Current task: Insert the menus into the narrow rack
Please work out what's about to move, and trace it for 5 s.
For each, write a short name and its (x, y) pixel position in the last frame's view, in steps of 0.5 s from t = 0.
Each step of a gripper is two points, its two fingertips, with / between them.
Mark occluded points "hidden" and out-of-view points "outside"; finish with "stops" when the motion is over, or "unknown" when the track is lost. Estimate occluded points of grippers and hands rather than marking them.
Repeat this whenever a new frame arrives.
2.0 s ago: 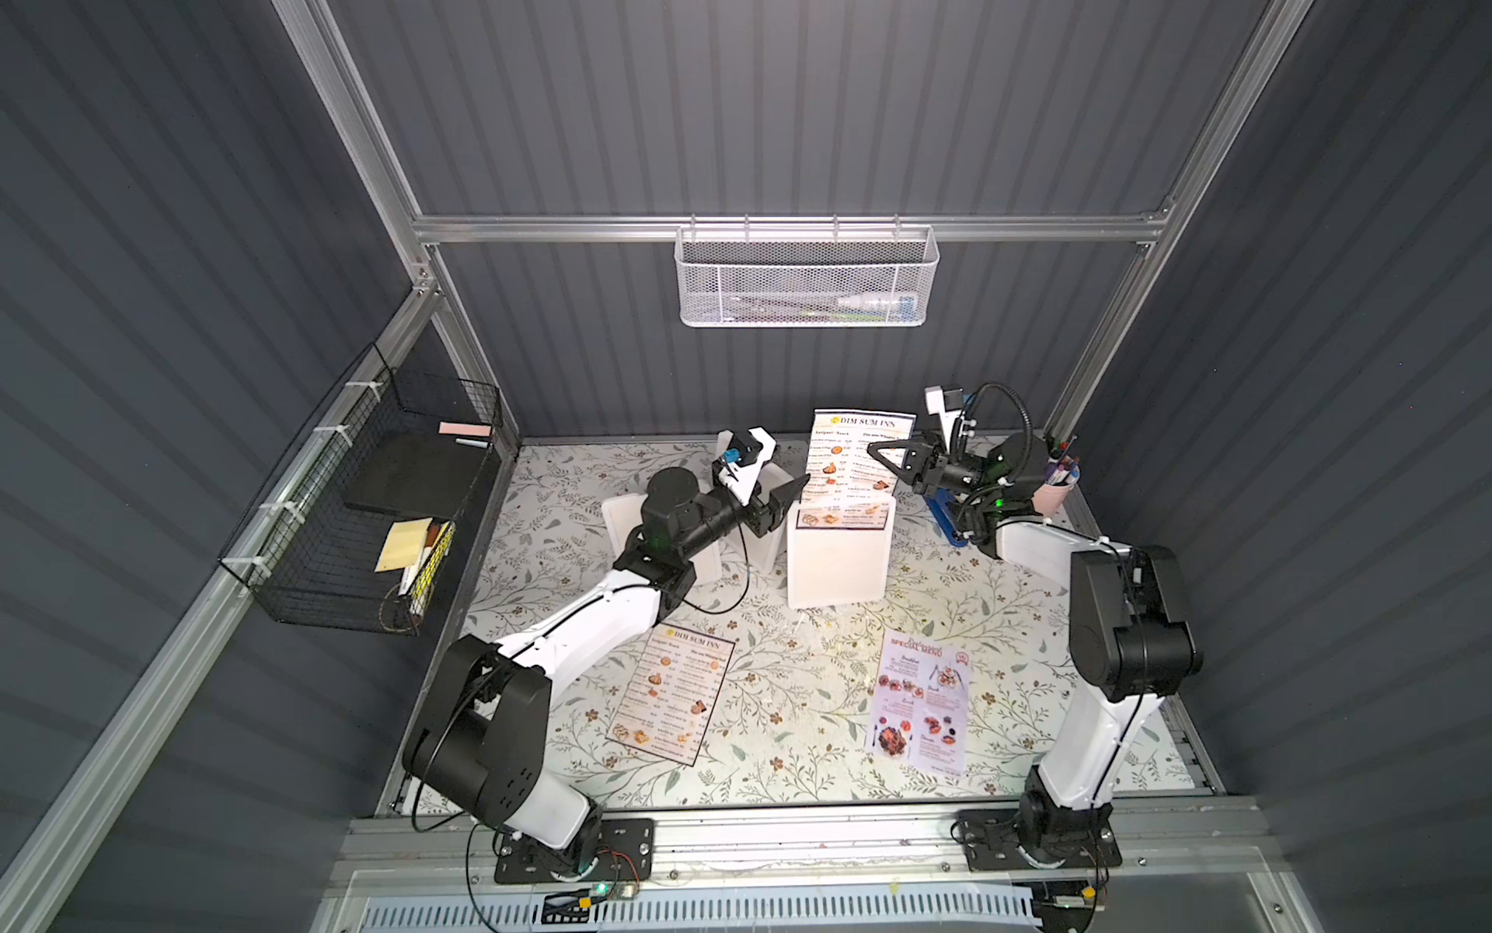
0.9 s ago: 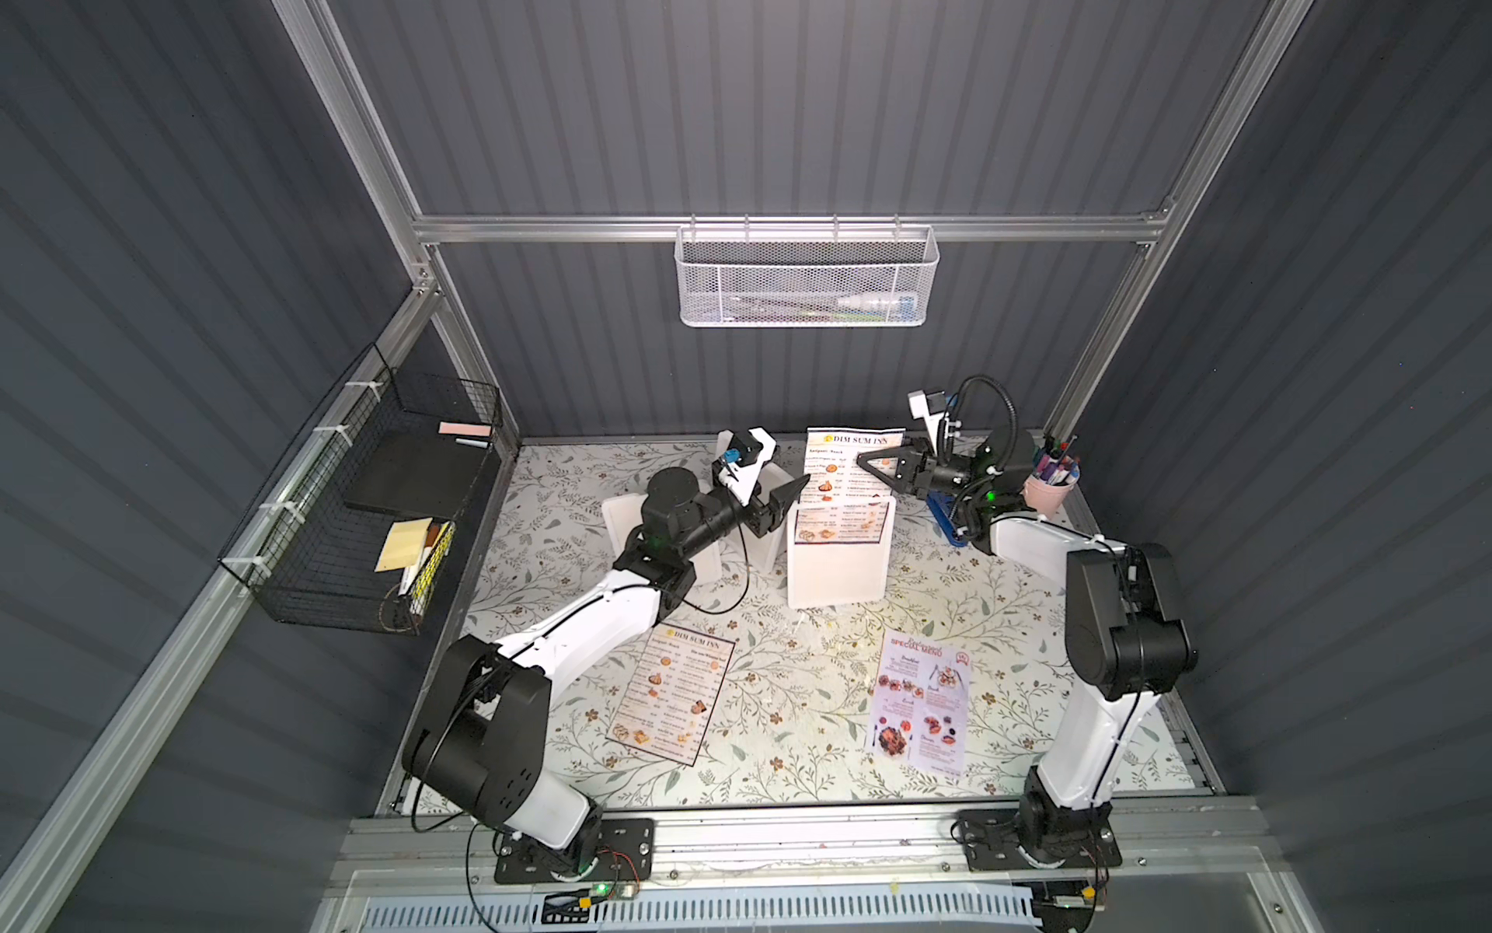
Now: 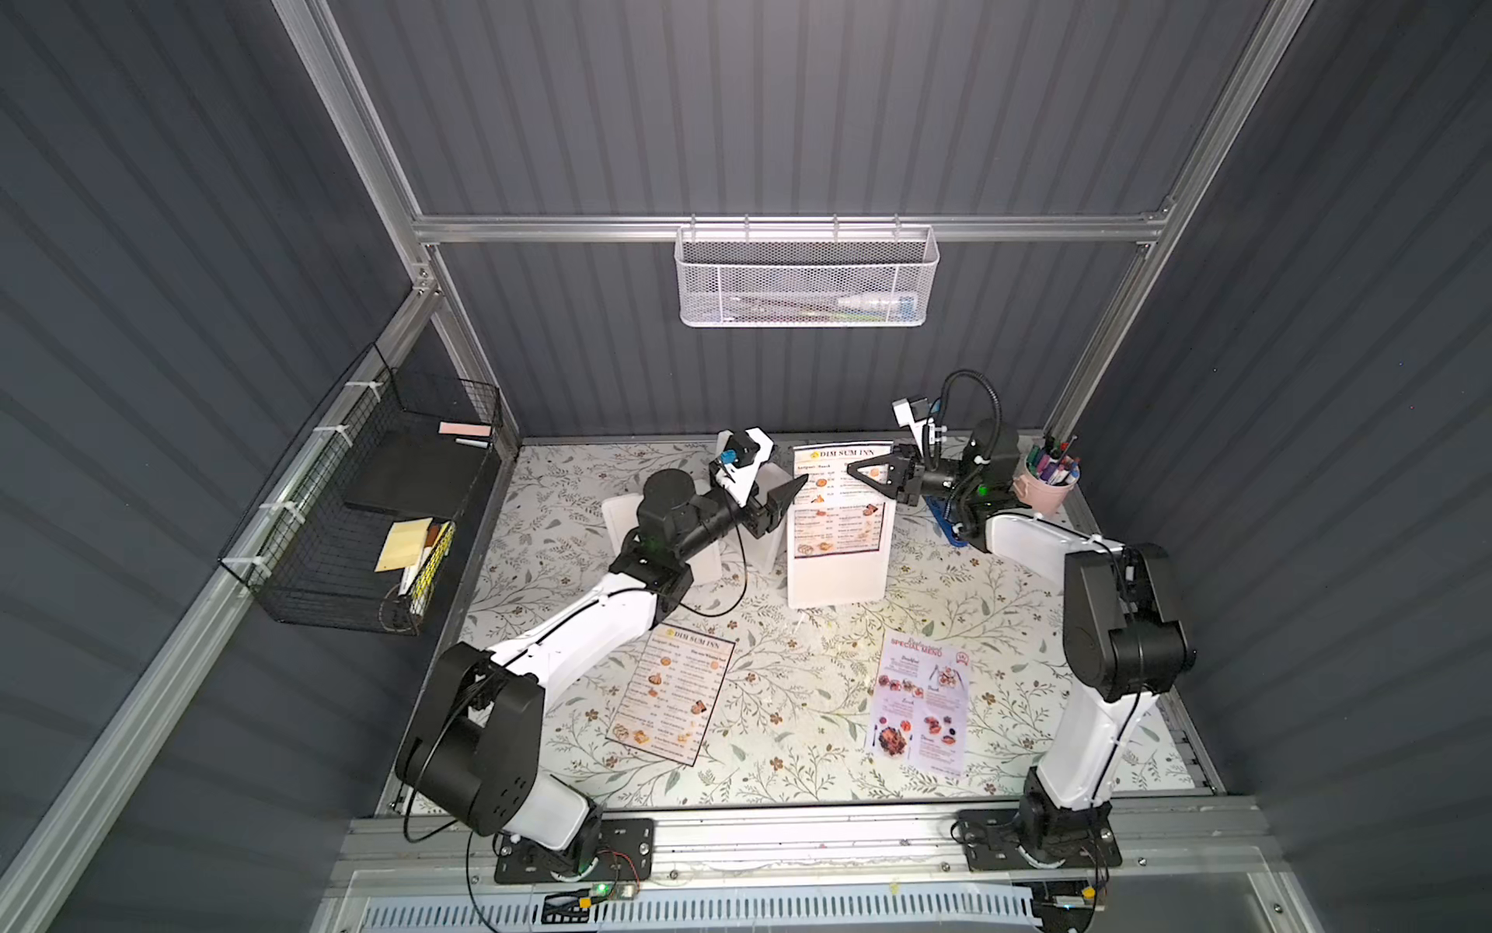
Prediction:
orange and white menu: (842, 499) (842, 499) (842, 504) (842, 506) (842, 509) (842, 514) (842, 515) (841, 523) stops
robot's right gripper: (846, 470)/(846, 467) (847, 467)/(847, 463) (848, 473)/(848, 473) (849, 474)/(850, 465) (851, 463)/(851, 463) (852, 476)/(852, 471) (854, 461)/(855, 458) (854, 477)/(854, 476) (856, 474)/(857, 474) (857, 483)/(858, 480) (869, 476)/(882, 462)

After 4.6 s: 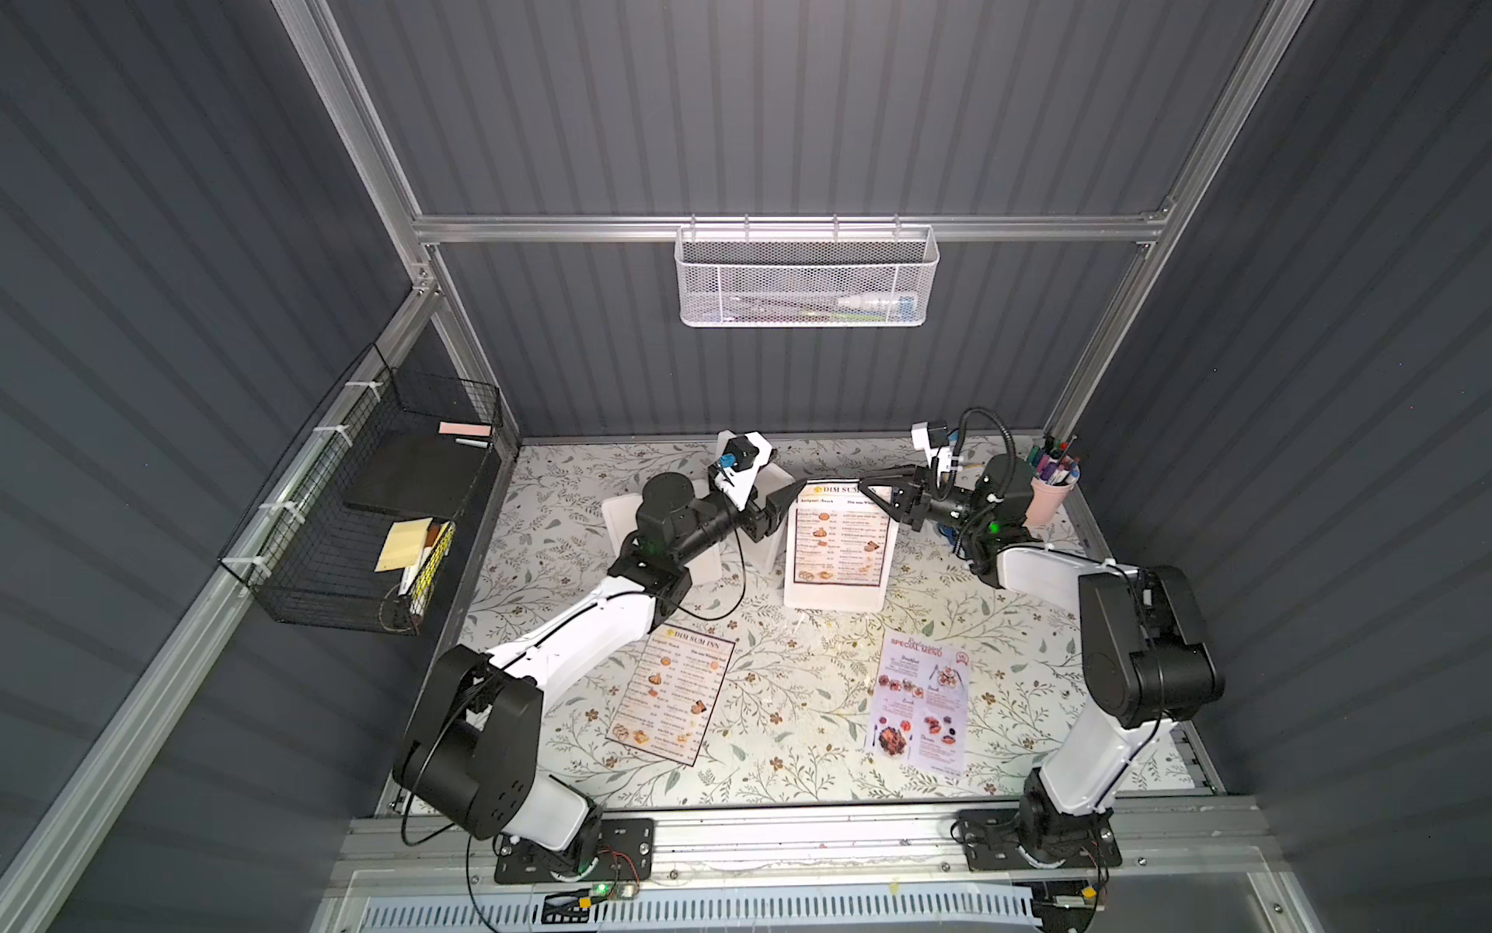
robot's left gripper: (775, 452)/(802, 479) (739, 467)/(774, 494) (667, 508)/(710, 517) (648, 528)/(695, 537) stops
robot's right gripper: (858, 486)/(860, 478) (871, 464)/(892, 449) (830, 460)/(871, 452) (813, 478)/(857, 470) (817, 480)/(860, 473) (804, 500)/(847, 490) (806, 508)/(849, 497) (796, 519)/(839, 505) (790, 479)/(835, 468) (786, 499)/(825, 487) (818, 471)/(855, 464)

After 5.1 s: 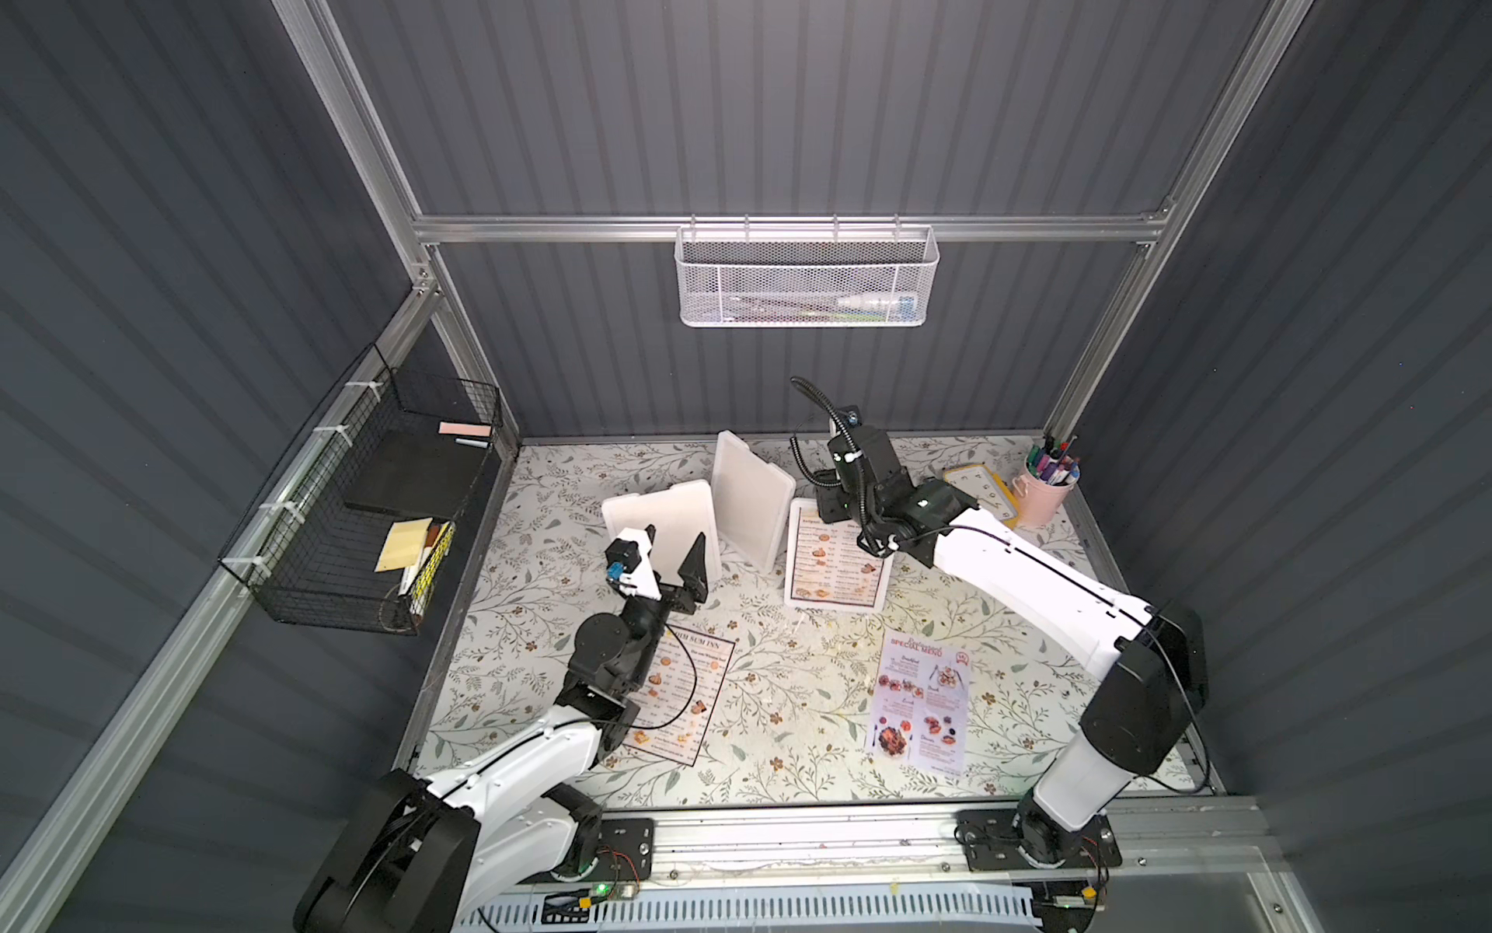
orange and white menu: (837, 553) (839, 554) (841, 555) (842, 555) (854, 540) (872, 513) stops
white menu rack: (837, 557) (839, 557) (841, 557) (842, 557) (854, 540) (872, 513) stops
robot's left gripper: (655, 525)/(702, 534) (706, 520)/(749, 543) (772, 538)/(806, 566) (785, 541)/(814, 562) (801, 530)/(822, 544) (819, 518)/(839, 531) (811, 511)/(844, 533) (770, 486)/(819, 518) (650, 532)/(712, 547) (640, 543)/(701, 552) (638, 544)/(700, 552)
robot's right gripper: (820, 480)/(855, 473) (819, 491)/(868, 482) (877, 580)/(935, 576) (853, 591)/(905, 588) (860, 573)/(912, 577) (865, 548)/(909, 556) (863, 534)/(907, 543) (857, 538)/(901, 544) (783, 551)/(828, 540) (750, 536)/(795, 523) (745, 517)/(784, 506)

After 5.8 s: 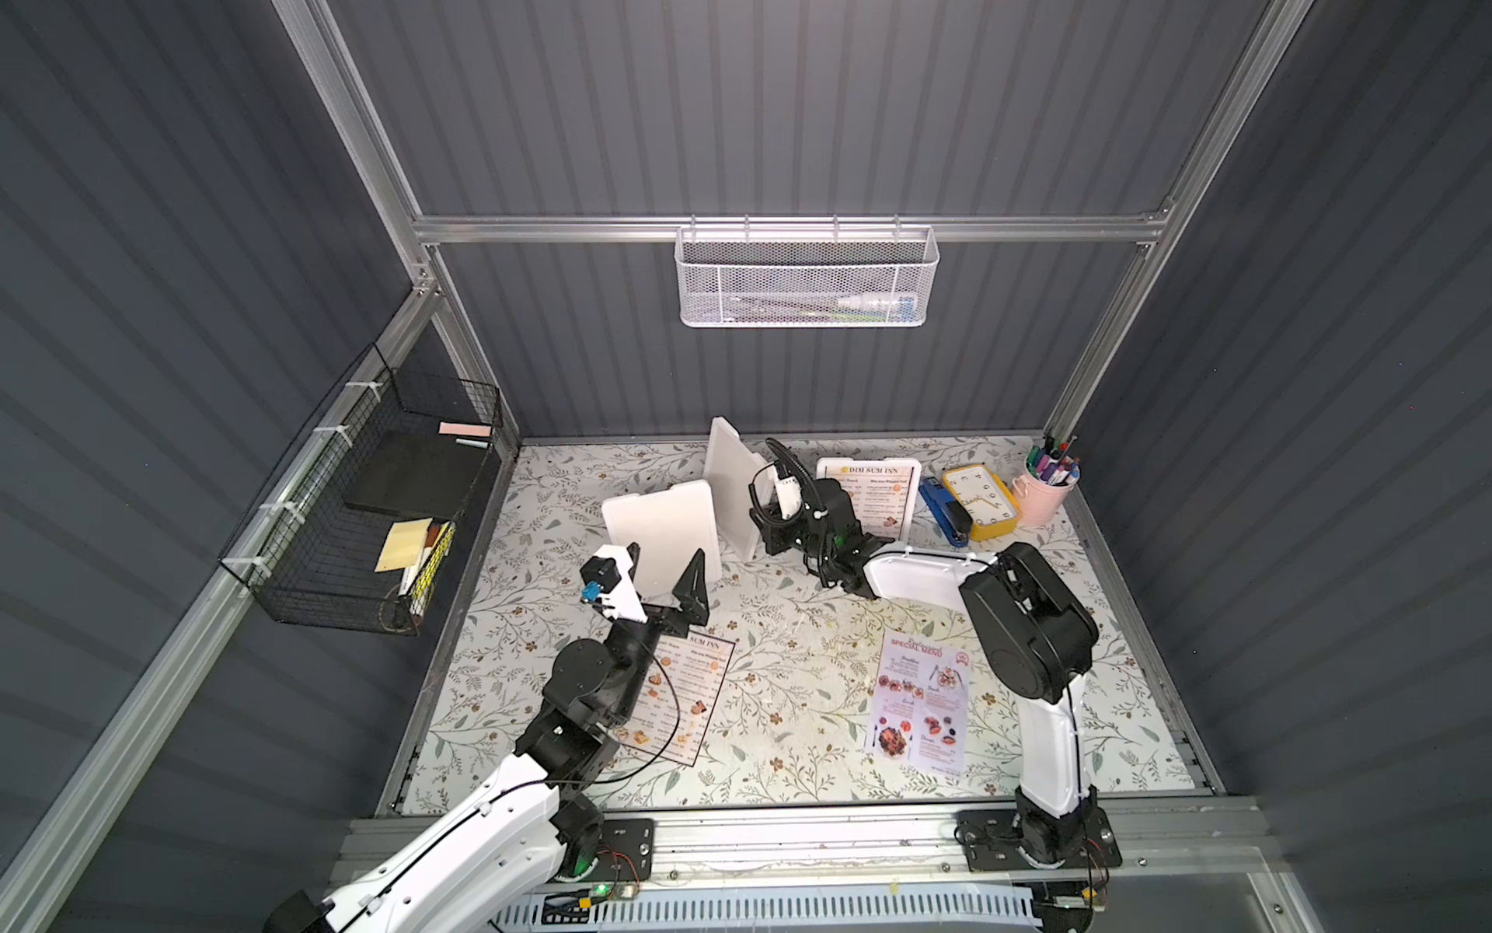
white menu rack: (737, 487) (737, 489) (739, 472) (758, 478) (786, 566) (788, 605) (795, 599) (807, 592) stops
robot's left gripper: (640, 544)/(702, 552) (640, 544)/(702, 552) (640, 544)/(702, 552) (641, 543)/(702, 552) (652, 539)/(712, 554) (681, 538)/(738, 557) (689, 538)/(745, 558) (676, 529)/(730, 534) (679, 531)/(734, 535) (753, 587)/(797, 604) (883, 661)/(929, 688)
robot's right gripper: (748, 512)/(758, 508) (754, 513)/(759, 511) (757, 489)/(762, 487) (786, 497)/(792, 494) (823, 605)/(828, 601) (820, 621)/(825, 616) (831, 606)/(858, 593) (844, 591)/(891, 583) (906, 585)/(957, 612) (965, 651)/(1024, 686) (964, 681)/(1023, 716)

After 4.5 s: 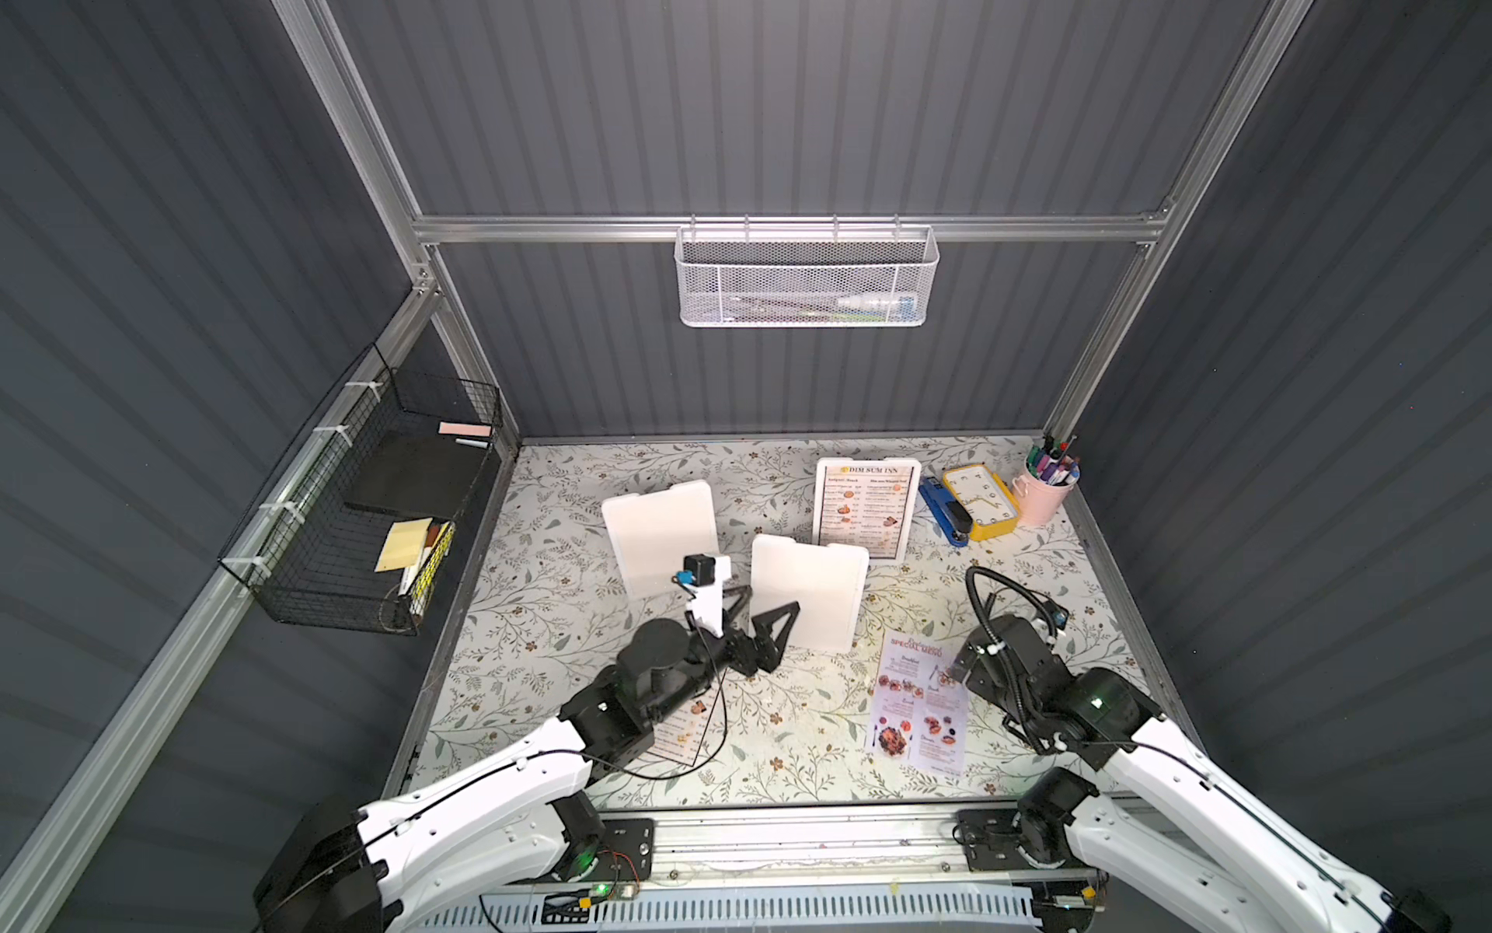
pink special menu: (921, 702) (921, 702) (921, 702) (921, 702) (912, 693) (905, 690) (911, 688) (909, 661) (906, 634) (904, 615) (906, 604)
robot's left gripper: (753, 587)/(797, 604) (883, 661)/(929, 688) (883, 676)/(922, 696) (878, 684)/(911, 700) (885, 683)/(915, 698) (883, 681)/(912, 696) (887, 641)/(932, 664) (873, 620)/(919, 648) (891, 619)/(915, 647) (875, 611)/(898, 638) (869, 610)/(891, 633)
robot's right gripper: (965, 651)/(1025, 686) (964, 681)/(1023, 717) (946, 690)/(992, 717) (937, 683)/(977, 706) (905, 650)/(942, 671) (903, 653)/(920, 663) (919, 663)/(930, 669) (910, 636)/(919, 640) (905, 603)/(913, 603) (909, 581)/(916, 581) (911, 572)/(917, 571)

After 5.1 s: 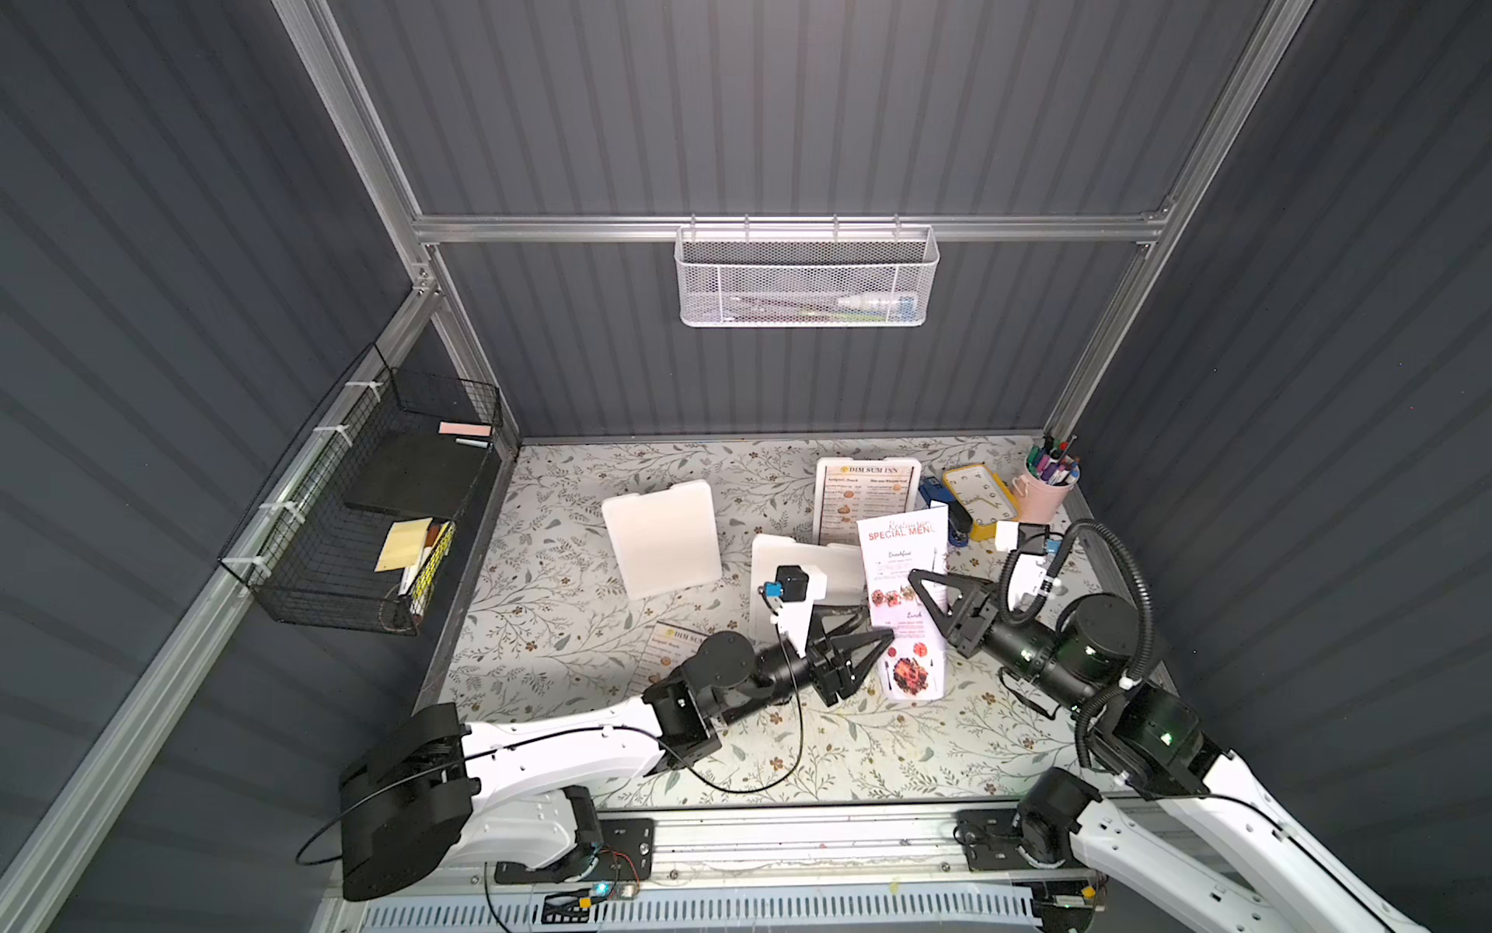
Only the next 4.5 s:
pink special menu: (907, 602) (884, 597) (867, 568) (855, 544) (912, 520) (936, 516) (922, 526) (907, 537) (917, 541) (921, 539)
robot's left gripper: (868, 608)/(890, 631) (880, 621)/(888, 630) (878, 615)/(878, 615) (861, 582)/(862, 582) (896, 563)/(896, 563) (902, 556)/(902, 557) (865, 553)/(865, 553) (872, 572)/(873, 573) stops
robot's right gripper: (911, 572)/(917, 571) (890, 571)/(898, 570) (896, 566)/(933, 559) (885, 563)/(918, 543) (913, 561)/(924, 528) (942, 558)/(953, 518) (945, 568)/(957, 521) (932, 562)/(938, 515) (932, 564)/(934, 519) (936, 561)/(937, 537)

